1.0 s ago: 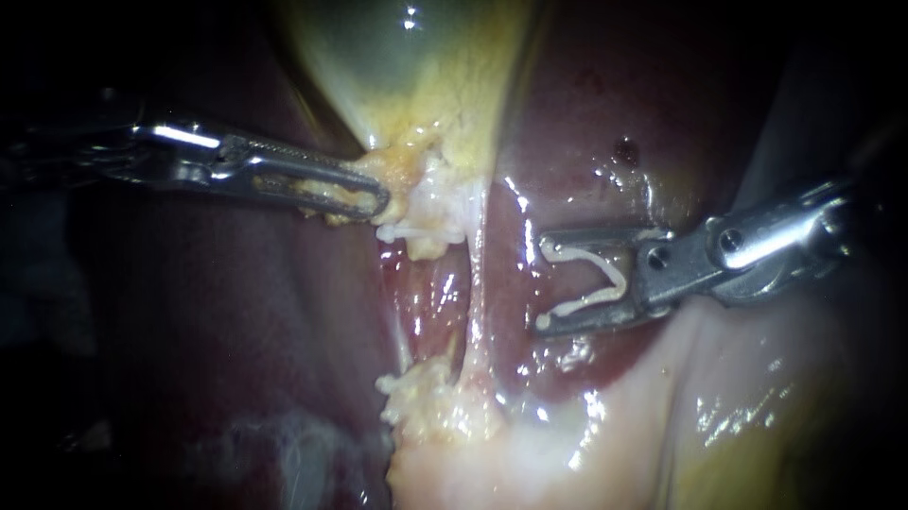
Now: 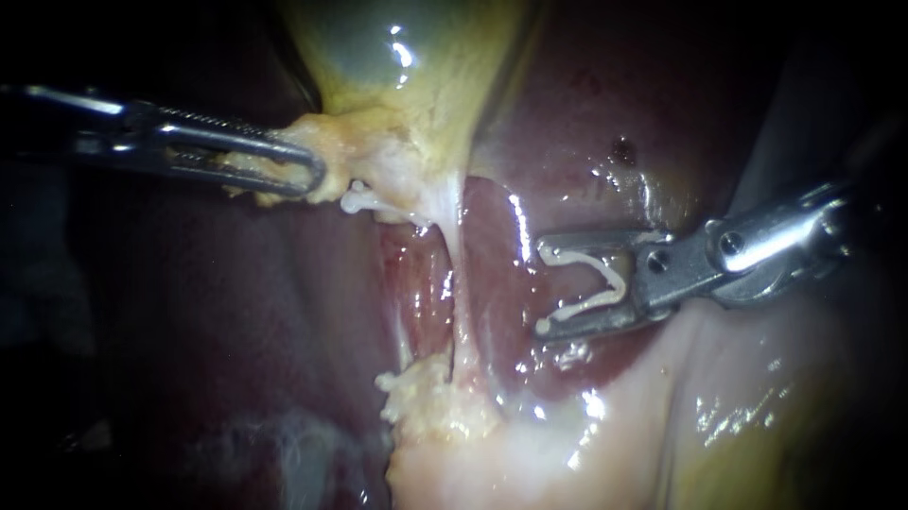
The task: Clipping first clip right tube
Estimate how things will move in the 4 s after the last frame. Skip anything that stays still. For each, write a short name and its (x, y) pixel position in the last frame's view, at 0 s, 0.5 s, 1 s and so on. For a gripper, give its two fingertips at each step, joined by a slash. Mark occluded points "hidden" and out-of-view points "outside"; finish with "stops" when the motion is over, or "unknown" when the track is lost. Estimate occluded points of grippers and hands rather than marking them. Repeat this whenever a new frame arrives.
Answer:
white surgical clip: (585, 285) (580, 290) (536, 312) (491, 320) (461, 320) (442, 335) (430, 353) (417, 378) (407, 380)
thin pink tissue tube: (460, 292) (460, 292) (458, 289) (447, 279) (442, 279) (438, 278) (436, 278) (424, 290) (417, 295)
left gripper: (322, 167)/(316, 181) (321, 164)/(315, 178) (312, 147)/(306, 162) (302, 143)/(297, 157) stops
right gripper: (539, 239)/(536, 337) (535, 244)/(532, 341) (501, 273)/(485, 361) (460, 285)/(443, 361) (430, 288)/(413, 362) (406, 307)/(391, 379) (389, 324)/(379, 395) (372, 350)/(367, 422) (359, 354)/(356, 426)

